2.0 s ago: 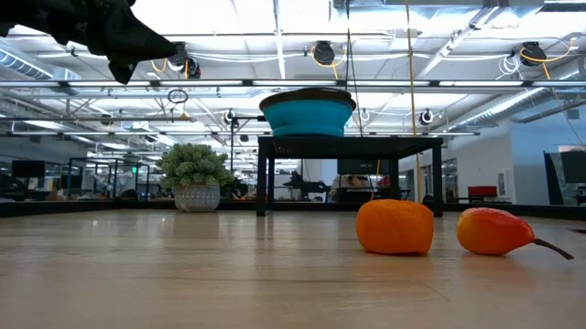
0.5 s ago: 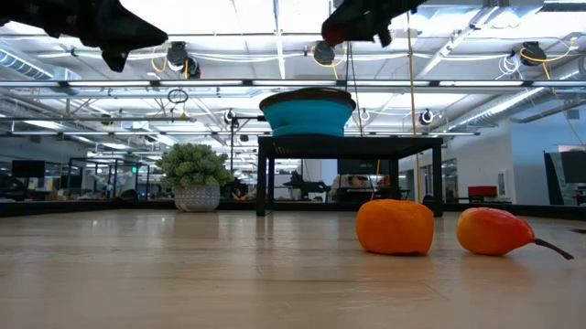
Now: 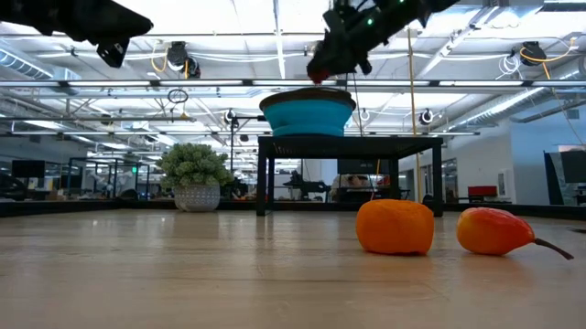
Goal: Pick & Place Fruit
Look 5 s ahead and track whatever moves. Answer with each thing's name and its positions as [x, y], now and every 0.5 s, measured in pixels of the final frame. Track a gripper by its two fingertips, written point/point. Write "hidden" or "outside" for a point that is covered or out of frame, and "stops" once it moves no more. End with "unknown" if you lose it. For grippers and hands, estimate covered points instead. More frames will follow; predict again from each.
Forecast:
robot's left gripper: [153, 27]/[152, 25] [160, 53]/[158, 51] [163, 61]/[161, 59] [163, 61]/[161, 59] [163, 61]/[161, 59] [162, 61]/[161, 59] [162, 61]/[161, 59] [165, 50]/[164, 48] stops
robot's right gripper: [309, 66]/[318, 73] [313, 83]/[322, 87] [308, 97]/[318, 100] [306, 103]/[316, 106] [305, 99]/[318, 103] [321, 48]/[327, 55] [348, 4]/[347, 9] outside outside [468, 33]/[450, 49] [509, 90]/[441, 127]

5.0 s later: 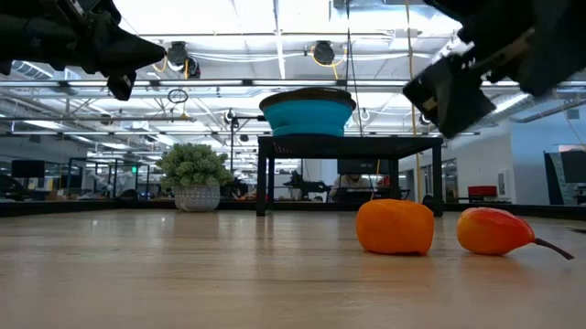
red and yellow pear: [495, 231] [495, 231] [495, 231] [496, 232] [503, 231] [495, 198] [450, 119] hidden hidden hidden hidden
robot's right gripper: [513, 96]/[443, 133] [491, 150]/[440, 174] [478, 193]/[439, 202] [508, 260]/[457, 252] [521, 274]/[472, 260] [540, 256]/[498, 245] [460, 153]/[435, 157] outside outside outside outside

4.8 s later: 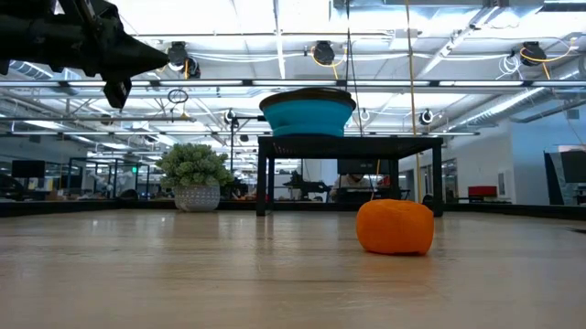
robot's left gripper: [170, 61]/[169, 58] [170, 61]/[169, 58] [170, 61]/[169, 59] [169, 65]/[168, 63] [169, 66]/[168, 64] [169, 66]/[168, 64] [169, 66]/[168, 64] [169, 66]/[168, 63] [169, 64]/[168, 62] [173, 45]/[173, 42] [221, 23]/[221, 21]
robot's right gripper: outside outside [319, 41]/[324, 49] [313, 87]/[319, 92] [315, 95]/[321, 99] [314, 94]/[320, 98] [314, 85]/[322, 90] [332, 32]/[333, 32] [369, 19]/[369, 19] [418, 20]/[418, 20] [449, 20]/[449, 21]

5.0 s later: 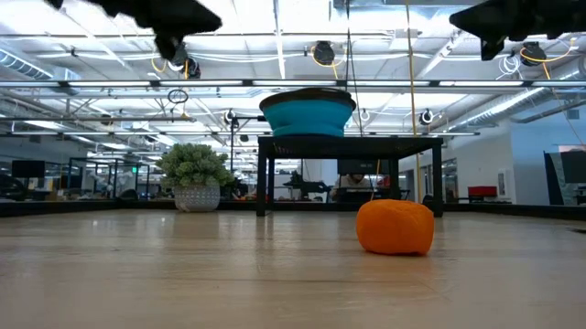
robot's left gripper: [221, 23]/[221, 21] outside outside [404, 21]/[408, 15] [406, 64]/[412, 59] [383, 90]/[437, 40] [379, 161]/[449, 120] [374, 186]/[410, 181] [383, 216]/[407, 231] [398, 237]/[417, 252] [400, 240]/[411, 249]
robot's right gripper: [449, 20]/[449, 21] [467, 21]/[467, 21] [473, 20]/[473, 20] stops

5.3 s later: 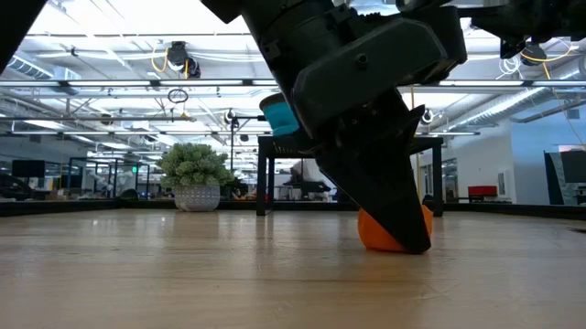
orange tangerine: [396, 226] hidden hidden hidden hidden hidden hidden [365, 16] [320, 51] [313, 74] hidden
robot's left gripper: [399, 236]/[410, 244] [402, 121]/[416, 116] outside outside outside outside outside [358, 20]/[368, 9] [322, 53]/[331, 50] [317, 79]/[325, 78] [323, 98]/[330, 97]

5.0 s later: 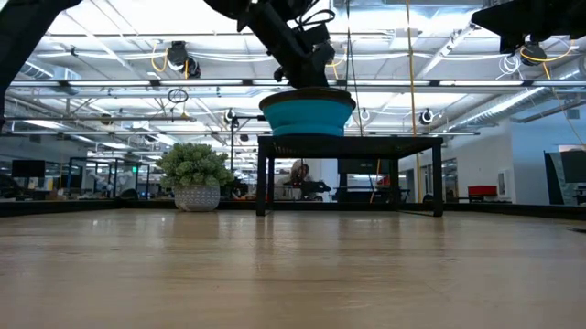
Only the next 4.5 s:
robot's left gripper: [323, 98]/[330, 97] [322, 104]/[329, 103] [320, 103]/[332, 102] [311, 48]/[324, 38] [314, 15]/[319, 9] [331, 9]/[331, 8] [293, 12]/[293, 11] [225, 20]/[225, 20] [184, 34]/[184, 34] [167, 35]/[167, 35]
robot's right gripper: [473, 19]/[472, 19] [472, 19]/[472, 19] [473, 19]/[473, 19] outside outside outside [468, 5]/[468, 5] [439, 15]/[439, 15] [430, 6]/[430, 6] [480, 18]/[480, 18]

